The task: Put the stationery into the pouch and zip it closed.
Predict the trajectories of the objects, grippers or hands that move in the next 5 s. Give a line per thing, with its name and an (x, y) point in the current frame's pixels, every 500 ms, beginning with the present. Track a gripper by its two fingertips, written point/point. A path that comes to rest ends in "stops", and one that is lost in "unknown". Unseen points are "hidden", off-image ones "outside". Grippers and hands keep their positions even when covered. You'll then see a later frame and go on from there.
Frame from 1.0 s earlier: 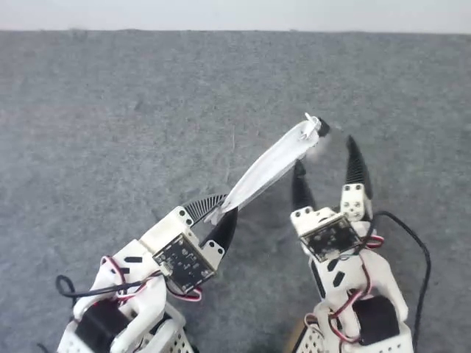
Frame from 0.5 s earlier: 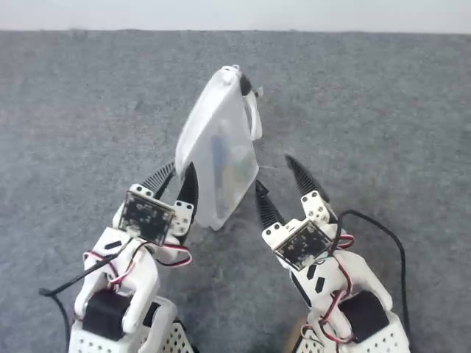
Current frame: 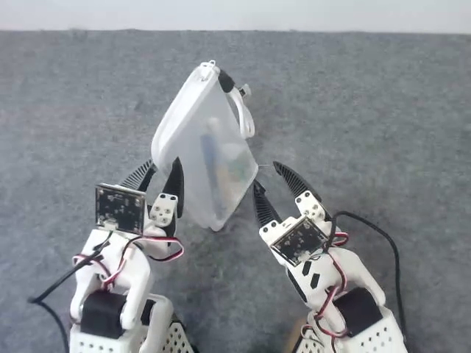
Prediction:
translucent zipper pouch: (207, 147) (197, 146) (173, 160) (169, 163) stops
left gripper: (156, 159)/(178, 157) (141, 155)/(184, 153) (137, 162)/(193, 160) (134, 163)/(185, 161) (131, 160)/(147, 159) (138, 161)/(143, 161) (145, 162)/(150, 162) (148, 158)/(152, 158) (154, 159)/(159, 159) (167, 169)/(171, 169) (174, 187)/(178, 188)
right gripper: (254, 179)/(273, 161) (254, 179)/(273, 161) (254, 179)/(273, 161) (254, 179)/(268, 167) (261, 175)/(268, 171) (273, 173)/(279, 172) (284, 176)/(289, 176) (284, 198)/(289, 196) (287, 223)/(292, 222) (292, 245)/(297, 243) (293, 247)/(297, 246)

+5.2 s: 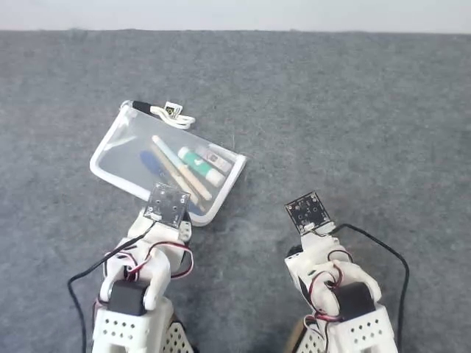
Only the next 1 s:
left gripper: (174, 196)/(178, 196) (174, 212)/(177, 213) (173, 223)/(177, 224)

